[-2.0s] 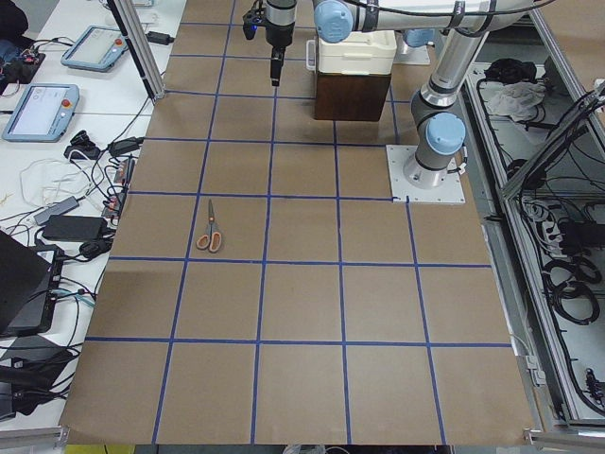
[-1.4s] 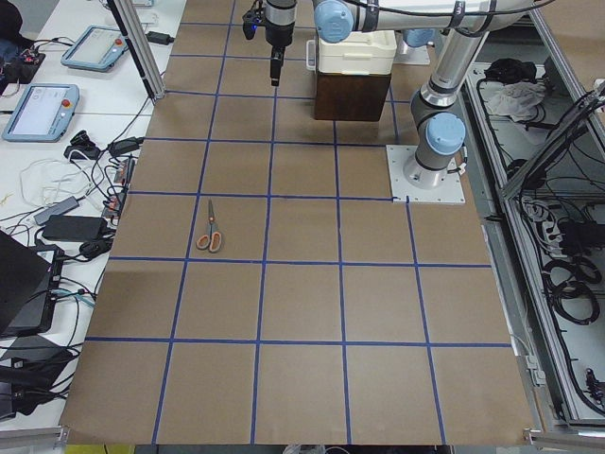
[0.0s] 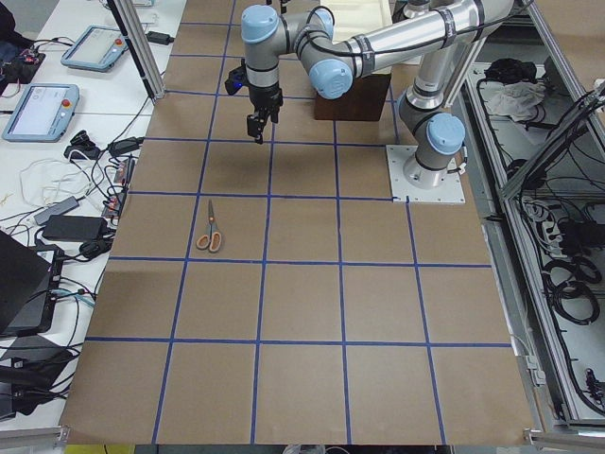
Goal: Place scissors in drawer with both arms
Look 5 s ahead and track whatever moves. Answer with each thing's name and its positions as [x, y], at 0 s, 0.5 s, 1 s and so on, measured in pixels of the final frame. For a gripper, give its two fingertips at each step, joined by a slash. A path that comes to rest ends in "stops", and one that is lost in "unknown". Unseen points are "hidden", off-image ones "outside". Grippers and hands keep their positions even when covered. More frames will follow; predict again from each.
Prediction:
orange-handled scissors: [210, 231] [210, 231] [210, 231] [210, 231] [210, 231] [210, 231] [210, 231] [212, 230] [213, 226] [215, 205] [221, 191]
robot's left gripper: [260, 144]/[274, 125] [239, 172]/[263, 158] [224, 200]/[250, 191] [209, 215]/[237, 210] [203, 221]/[230, 218] [201, 224]/[227, 222] [203, 227]/[227, 225] [205, 227]/[227, 226] [211, 226]/[219, 225] [212, 205]/[221, 205] [221, 183]/[230, 183]
robot's right gripper: [283, 16]/[269, 8] [286, 22]/[272, 16] [286, 26]/[270, 20] [291, 32]/[271, 30] [294, 41]/[273, 44] [298, 48]/[277, 52] [304, 53]/[283, 59] [309, 52]/[288, 59] [311, 54]/[290, 61] stops

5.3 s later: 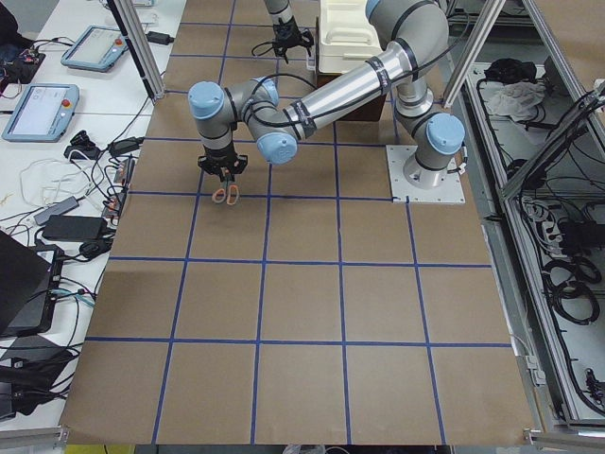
wooden drawer with white handle: [337, 61] [336, 61] [334, 61] [331, 61] [327, 61] [322, 61] [315, 61] [307, 61] [300, 62] [294, 62] [292, 62]
robot's right gripper: [309, 58]/[289, 65] [309, 59]/[289, 65] [307, 59]/[286, 66] [302, 60]/[281, 66] [297, 64]/[276, 69] [293, 65]/[272, 69] [286, 65]/[264, 68] [277, 67]/[255, 69] [268, 66]/[246, 67] [263, 65]/[242, 66] [262, 66]/[240, 66]

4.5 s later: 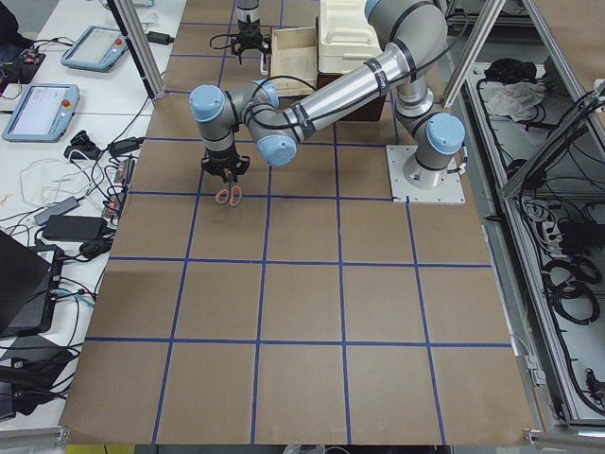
orange-handled scissors: [229, 186] [229, 186] [229, 178] [231, 154] [234, 129] [248, 99] [260, 82] [270, 70] [281, 63] [287, 64] [290, 69]
robot's left gripper: [227, 181]/[237, 181] [227, 182]/[237, 181] [227, 181]/[236, 181] [226, 171]/[235, 171] [232, 127]/[241, 127] [248, 96]/[257, 96] [260, 76]/[268, 77] [270, 66]/[278, 67] [281, 62]/[289, 63] [290, 60]/[297, 61] [292, 63]/[299, 63]
robot's right gripper: [263, 65]/[242, 66] [262, 66]/[240, 66] [260, 64]/[238, 64] [265, 45]/[242, 43] [274, 18]/[251, 14] [285, 3]/outside outside outside outside stops

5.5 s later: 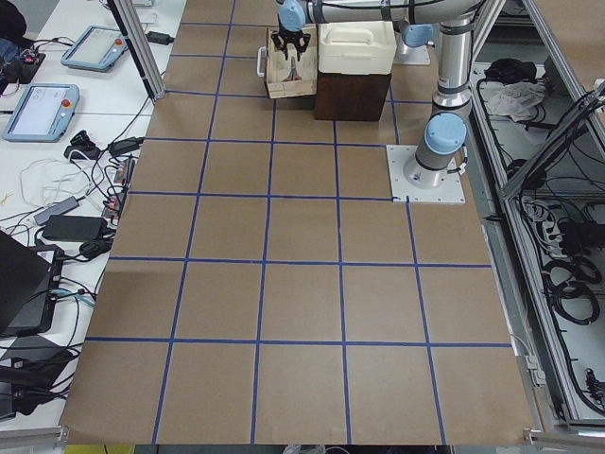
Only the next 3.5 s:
robot's left gripper: [288, 61]/[298, 62] [275, 53]/[295, 52] [264, 55]/[278, 41] [268, 73]/[271, 57] [273, 85]/[272, 67] [276, 81]/[274, 61] stops

